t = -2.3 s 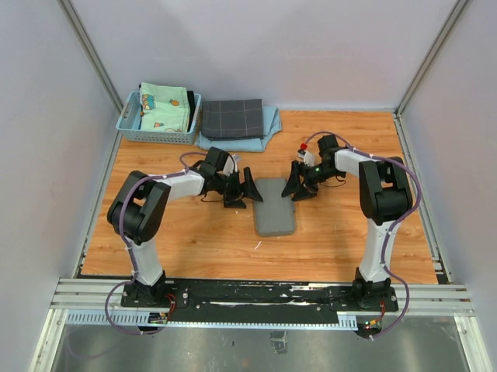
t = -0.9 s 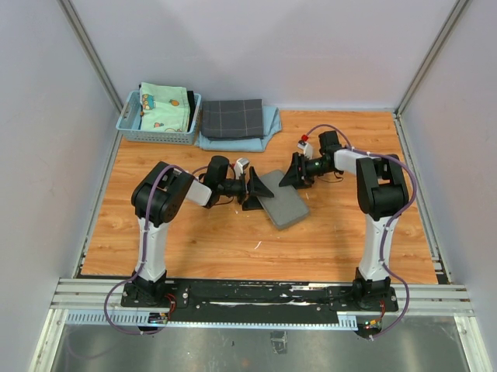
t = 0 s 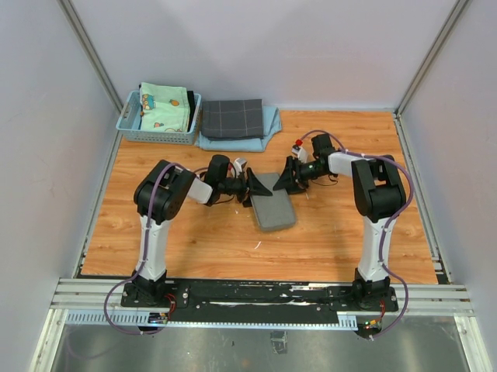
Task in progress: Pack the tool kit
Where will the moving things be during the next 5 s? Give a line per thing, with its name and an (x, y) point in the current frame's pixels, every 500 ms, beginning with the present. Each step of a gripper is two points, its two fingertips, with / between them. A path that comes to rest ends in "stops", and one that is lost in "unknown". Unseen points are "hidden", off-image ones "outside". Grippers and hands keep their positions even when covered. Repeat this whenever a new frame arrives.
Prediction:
grey plastic tool case: (272, 202) (273, 179) (278, 166) (278, 140) (273, 138) (273, 140) (274, 143) (272, 144) (271, 146) (268, 149) (265, 149)
robot's left gripper: (268, 201)/(272, 193) (270, 170)/(273, 164) (278, 163)/(279, 161) (276, 135)/(280, 139) (273, 134)/(275, 143) (274, 135)/(275, 145) (274, 138)/(275, 148) (275, 136)/(276, 146) (272, 141)/(273, 151) stops
robot's right gripper: (273, 190)/(279, 195) (273, 156)/(280, 160) (282, 135)/(287, 139) (299, 119)/(306, 120) (300, 143)/(313, 132) (281, 166)/(299, 148) (286, 161)/(308, 142) (281, 167)/(303, 146) (275, 164)/(297, 143) (267, 165)/(289, 143) (261, 168)/(280, 143)

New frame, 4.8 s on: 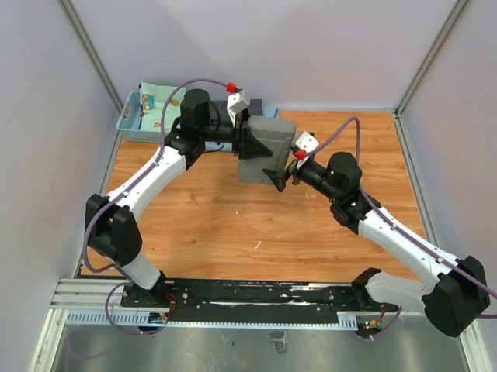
robot's right gripper: (263, 168)/(283, 144) (260, 165)/(278, 140) (264, 154)/(270, 145) (261, 155)/(268, 143) (261, 168)/(266, 143) (293, 151)/(305, 127) (294, 157)/(309, 134) (276, 171)/(296, 148) (277, 171)/(298, 150) (273, 174)/(292, 151) (273, 174)/(291, 152)

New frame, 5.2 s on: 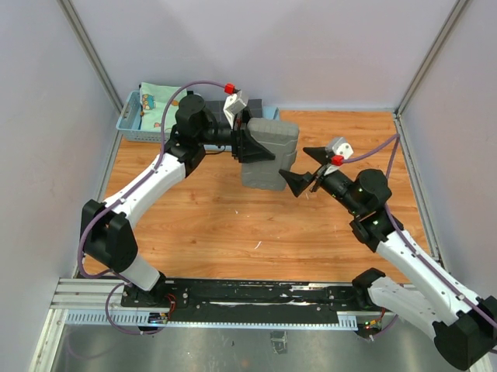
grey plastic tool case: (269, 153) (268, 154) (267, 154) (265, 155) (263, 156) (260, 157) (258, 157) (258, 162) (258, 167) (262, 165) (267, 164)
robot's left gripper: (276, 145)/(275, 156) (275, 143)/(275, 153) (271, 142)/(274, 153) (269, 145)/(272, 157) (268, 146)/(270, 159) (266, 147)/(268, 160) (265, 149)/(265, 162) (264, 154)/(263, 168) (265, 158)/(262, 173) (270, 156)/(268, 170) (272, 142)/(273, 155)
robot's right gripper: (280, 169)/(302, 148) (275, 171)/(299, 151) (266, 169)/(292, 150) (260, 169)/(285, 147) (258, 171)/(282, 148) (259, 171)/(278, 149) (258, 171)/(273, 149) (255, 176)/(266, 155) (252, 181)/(259, 161) (258, 176)/(275, 148) (287, 155)/(309, 130)

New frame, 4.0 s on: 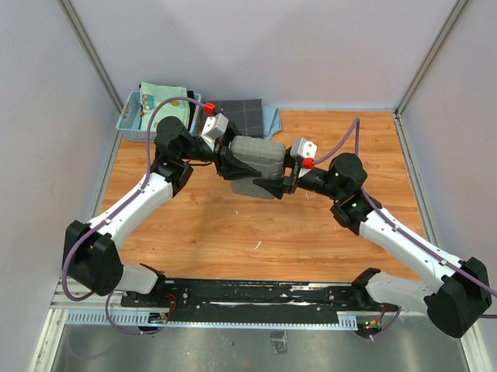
grey plastic tool case: (258, 167) (262, 165) (267, 164) (270, 165) (262, 184) (258, 196) (256, 200) (254, 204) (252, 208) stops
robot's left gripper: (265, 158)/(262, 173) (270, 156)/(268, 170) (272, 142)/(273, 155) (272, 156)/(270, 170) (262, 171)/(263, 186) (258, 199)/(254, 212) (258, 208)/(252, 217) stops
robot's right gripper: (252, 181)/(259, 161) (258, 176)/(275, 148) (288, 155)/(310, 130) (300, 147)/(325, 124) (301, 150)/(326, 136) (295, 160)/(314, 161) (286, 177)/(303, 180) (273, 187)/(287, 192) (259, 193)/(272, 199) stops

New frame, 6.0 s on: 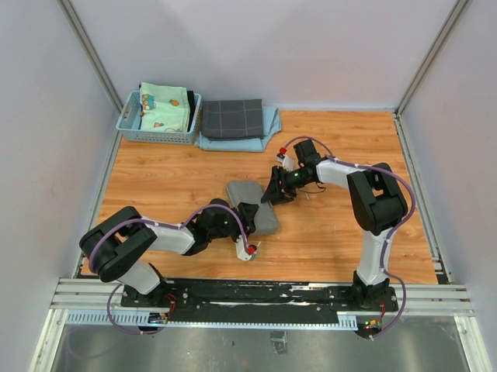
grey plastic tool case: (252, 208) (251, 208) (250, 208) (252, 207) (268, 184) (284, 150) (274, 163) (264, 184) (262, 192) stops
robot's left gripper: (258, 208)/(252, 216) (257, 208)/(252, 216) (258, 209)/(253, 218) (260, 210)/(254, 219) (266, 198)/(262, 209) (289, 133)/(297, 146) (268, 159)/(275, 164) (264, 174)/(270, 175) (257, 184)/(269, 186) (251, 183)/(267, 186) (239, 163)/(259, 169)
robot's right gripper: (262, 201)/(268, 204) (262, 201)/(265, 202) (262, 202)/(265, 203) (262, 202)/(266, 203) (286, 142)/(300, 146) (304, 139)/(322, 144) (308, 153)/(328, 158) (305, 162)/(324, 168) (305, 163)/(323, 169) (304, 168)/(321, 174) (290, 184)/(308, 188)

